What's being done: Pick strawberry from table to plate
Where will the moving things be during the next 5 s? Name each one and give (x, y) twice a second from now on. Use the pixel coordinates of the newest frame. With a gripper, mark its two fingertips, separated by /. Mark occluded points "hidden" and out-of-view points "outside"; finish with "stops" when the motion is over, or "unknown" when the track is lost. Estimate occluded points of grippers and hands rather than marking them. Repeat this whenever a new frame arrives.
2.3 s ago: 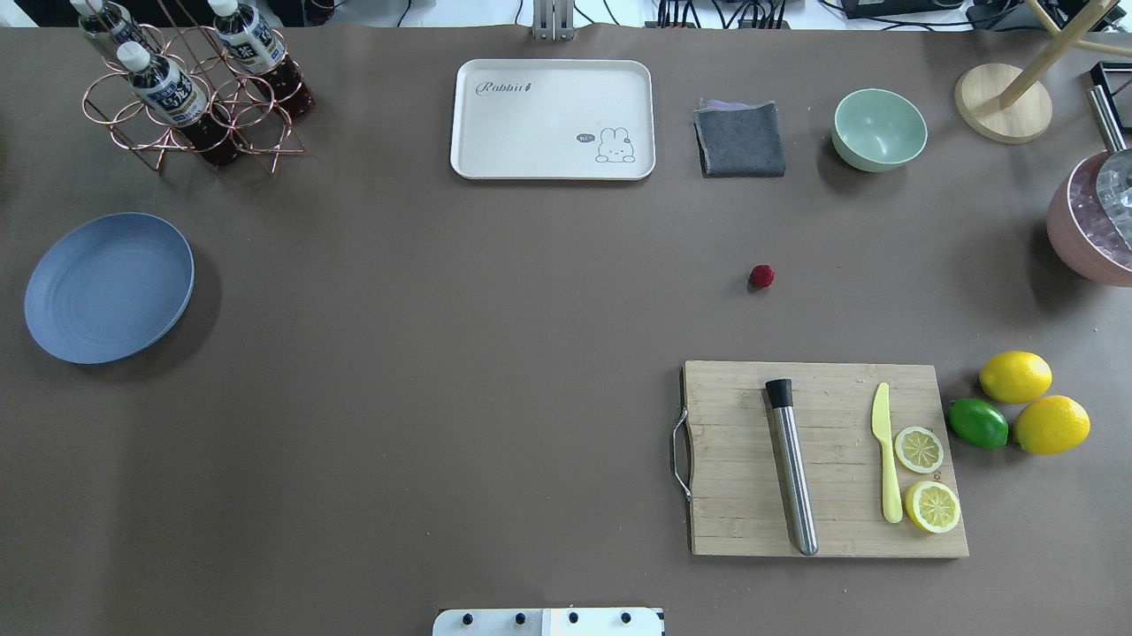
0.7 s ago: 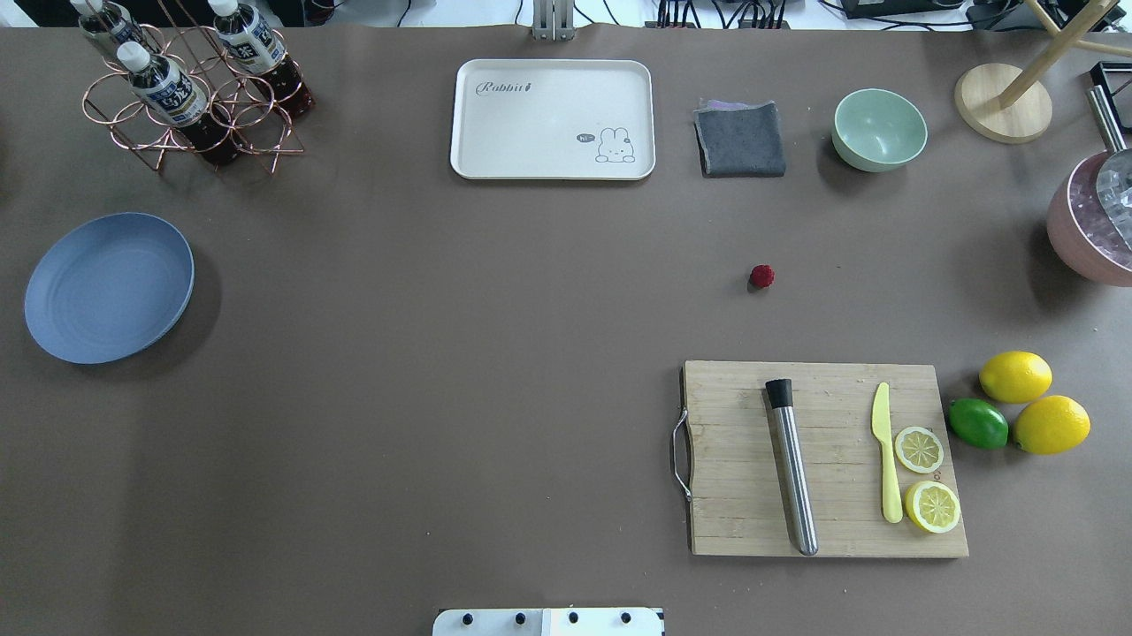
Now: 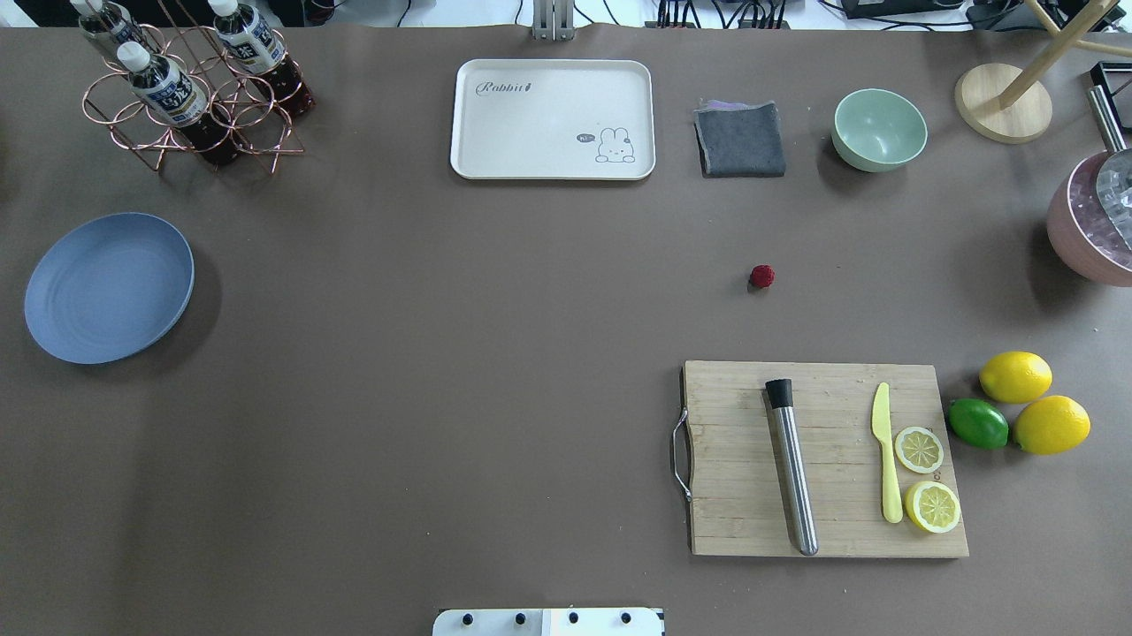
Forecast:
blue plate: (110, 288) (110, 288) (110, 288) (110, 288) (110, 288) (110, 288) (110, 288) (128, 284) (175, 267) (335, 251) (445, 283)
robot's left gripper: outside outside outside outside outside/(27, 264) outside/(41, 280) (17, 282)/(51, 287) (46, 280)/(48, 281) (92, 250)/(94, 249) (252, 257)/(254, 256) (407, 288)/(410, 288)
robot's right gripper: outside outside outside (1078, 226)/outside (1048, 231)/(1109, 219) (1050, 230)/(1111, 217) (1051, 230)/(1112, 217) (1049, 230)/(1111, 217) (1007, 234)/(1071, 225) (988, 242)/(1052, 235) (984, 244)/(1048, 237)

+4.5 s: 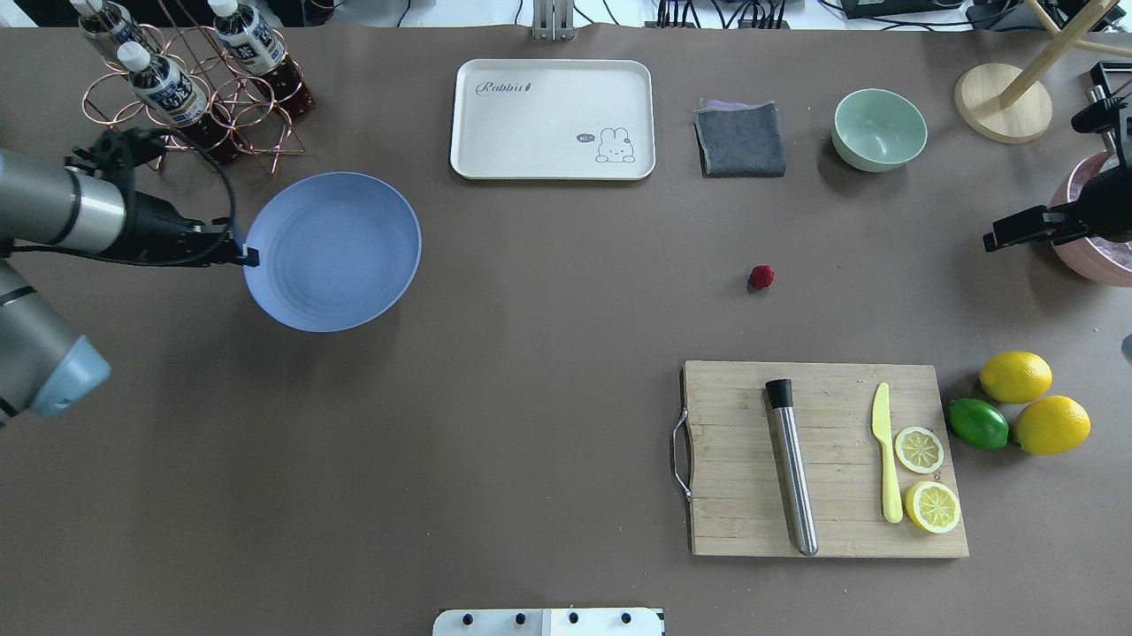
blue plate: (333, 251) (443, 282) (543, 312) stops
robot's left gripper: (249, 257)/(251, 256) (405, 288)/(408, 287) (461, 316)/(464, 315) (445, 314)/(471, 308) (326, 266)/(385, 259) (174, 230)/(234, 230) (140, 232)/(201, 233) stops
robot's right gripper: (989, 242)/(1052, 235) (984, 244)/(1048, 237) (975, 243)/(1037, 237) (920, 241)/(982, 234) (814, 246)/(877, 244) (747, 248)/(810, 248) (708, 251)/(768, 253) (709, 262)/(766, 264) (725, 252)/(782, 252) (734, 260)/(786, 257) (742, 275)/(784, 273)

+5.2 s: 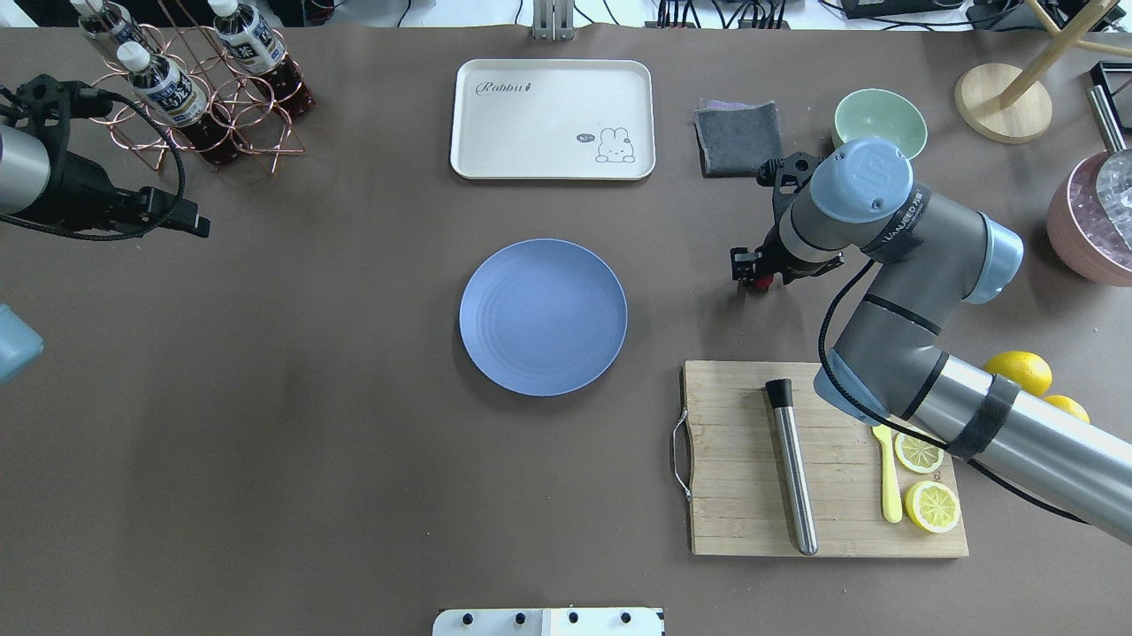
red strawberry: (761, 277) (752, 276) (727, 268) (670, 265) (594, 296) hidden hidden hidden (538, 320) stops
robot's left gripper: (142, 228)/(203, 229) (111, 211)/(173, 212) outside outside outside outside stops
robot's right gripper: (744, 278)/(782, 276) (741, 277)/(761, 277) (712, 269)/(733, 269) (646, 268)/(668, 269) (576, 299)/(599, 302) (538, 321)/(560, 324) (536, 321)/(558, 323) (536, 320)/(558, 323) (524, 317)/(566, 322) (517, 282)/(583, 290) (637, 233)/(708, 233)

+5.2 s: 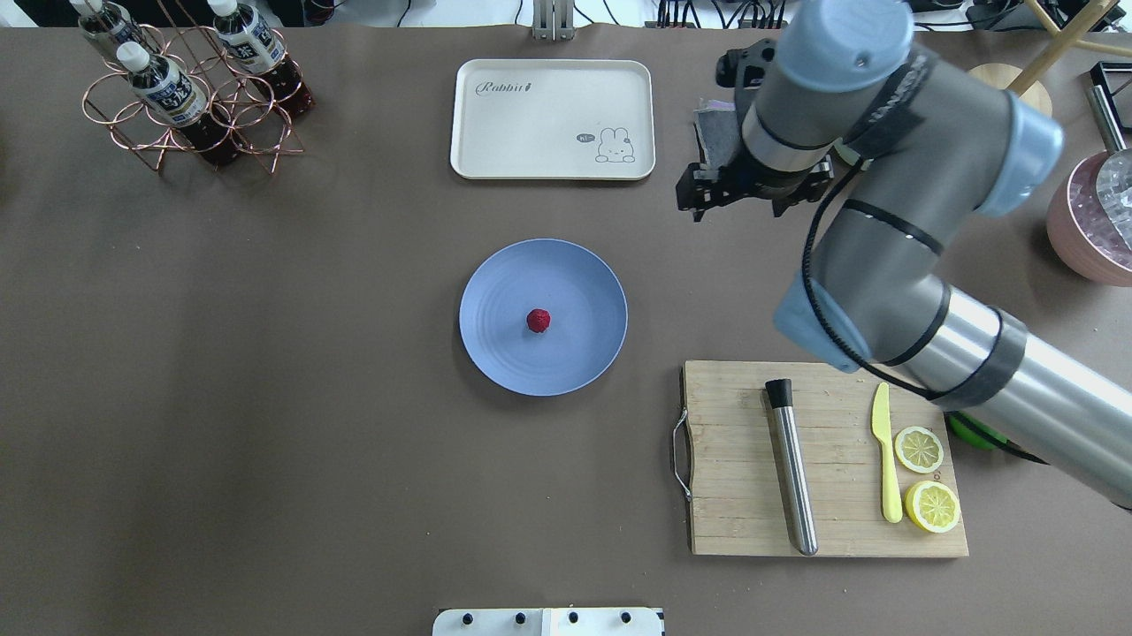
robot's right gripper: (703, 213)/(776, 208) (938, 176)/(1012, 153) outside outside outside outside outside outside outside outside outside

